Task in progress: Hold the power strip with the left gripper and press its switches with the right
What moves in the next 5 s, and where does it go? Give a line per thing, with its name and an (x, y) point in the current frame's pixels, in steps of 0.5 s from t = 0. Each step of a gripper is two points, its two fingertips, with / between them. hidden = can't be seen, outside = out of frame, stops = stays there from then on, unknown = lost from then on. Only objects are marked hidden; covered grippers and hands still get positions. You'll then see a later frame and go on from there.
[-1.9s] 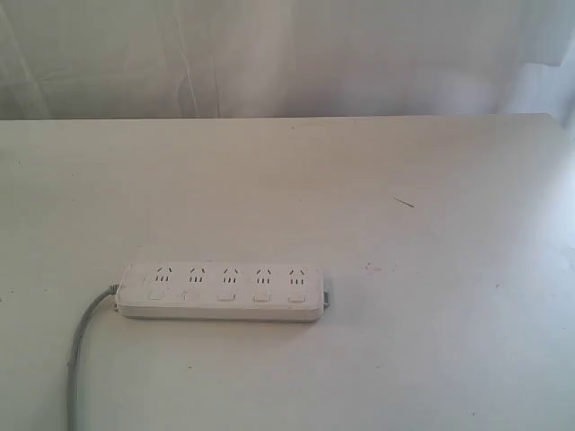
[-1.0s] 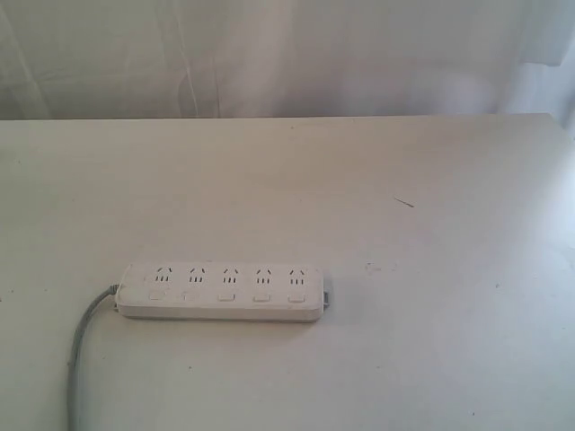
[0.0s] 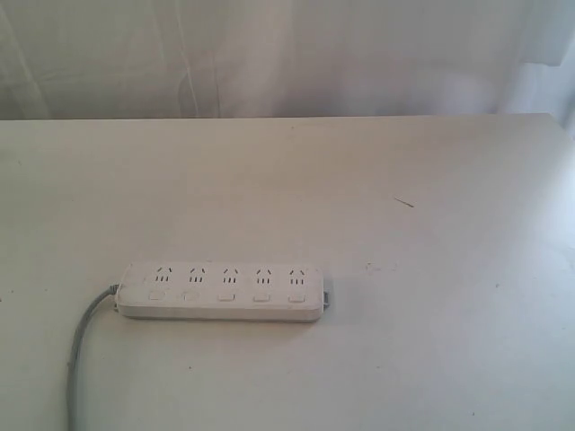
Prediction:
robot's left gripper: outside outside outside outside outside outside outside outside outside/(112, 19) (68, 56)/(122, 122) (84, 75)/(118, 111)

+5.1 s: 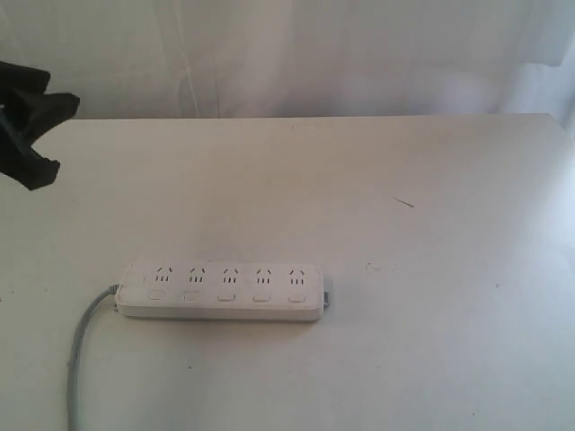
robot's left gripper: (71, 54)/(105, 90) (54, 22)/(91, 56) outside/(85, 17) (37, 61)/(88, 107) (90, 101)/(122, 156) (169, 131)/(186, 201) (193, 178)/(197, 243) (192, 179)/(195, 242) (184, 176)/(184, 240) (201, 178)/(194, 245) (215, 176)/(211, 242)

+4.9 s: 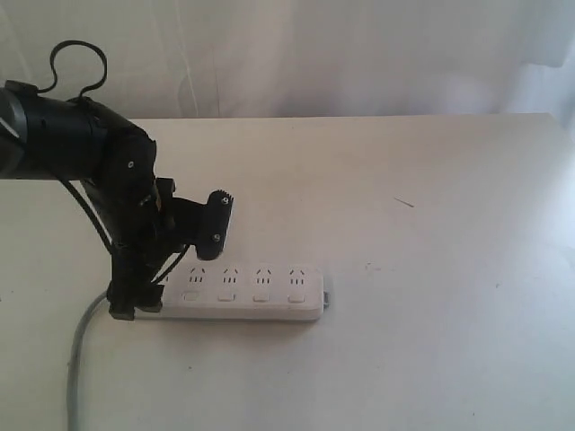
white power strip: (220, 291) (227, 286) (236, 282) (231, 290) (227, 294) stops
robot's left gripper: (215, 171)/(211, 238) (220, 192)/(215, 256) (237, 180)/(236, 242) (231, 189)/(227, 250) (222, 194)/(218, 265) (204, 201)/(199, 271) (211, 212)/(210, 271) (213, 216)/(211, 275) (213, 215)/(213, 273) (214, 209)/(214, 268) (216, 208)/(218, 267)
robot's right gripper: outside outside outside outside outside outside outside (427, 208)/(427, 207) (371, 252)/(371, 252) (310, 275)/(310, 275) (254, 261)/(254, 261)

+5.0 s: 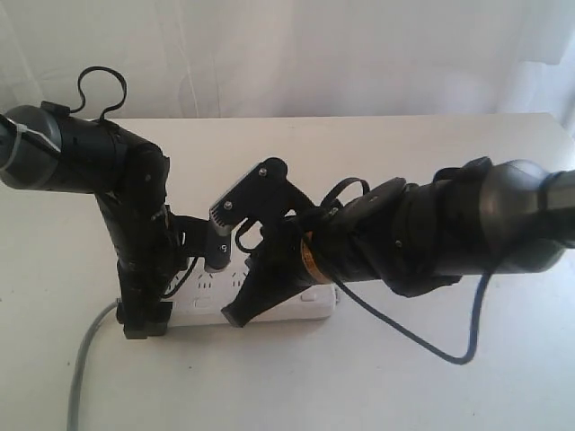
robot's right gripper: (254, 261)/(254, 261) (230, 288)/(230, 288) (221, 298)/(221, 298) (221, 289)/(221, 289) (248, 298)/(248, 298) (243, 287)/(243, 287) (240, 289)/(240, 289) (231, 306)/(231, 306) (239, 292)/(239, 292) (248, 287)/(248, 287) (233, 287)/(233, 287)

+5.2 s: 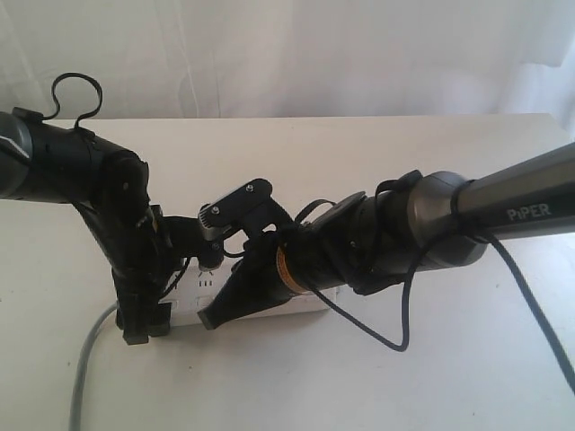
robot's right gripper: (233, 287)/(233, 287) (240, 299)/(240, 299) (238, 298)/(238, 298) (253, 264)/(253, 264) (273, 273)/(273, 273) (273, 307)/(273, 306) (278, 288)/(278, 288) (273, 281)/(273, 281) (269, 286)/(269, 285) (277, 299)/(277, 299) (279, 286)/(279, 286)

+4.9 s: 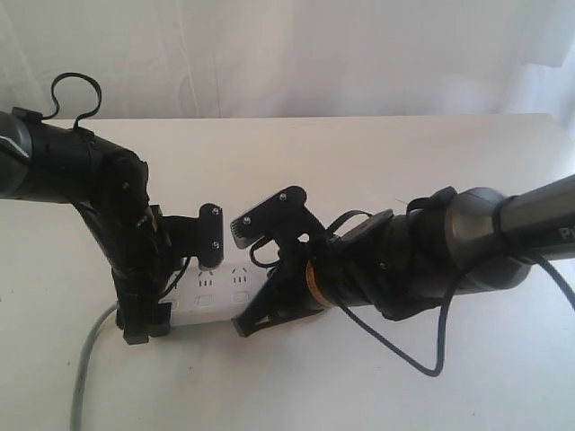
robot's right gripper: (277, 295)/(277, 295) (315, 260)/(315, 260) (322, 293)/(322, 293) (306, 274)/(306, 274) (302, 279)/(303, 279) (313, 292)/(313, 292) (309, 239)/(309, 239) (393, 97)/(393, 97) (516, 101)/(517, 101) (526, 116)/(526, 116) (526, 116)/(526, 116)

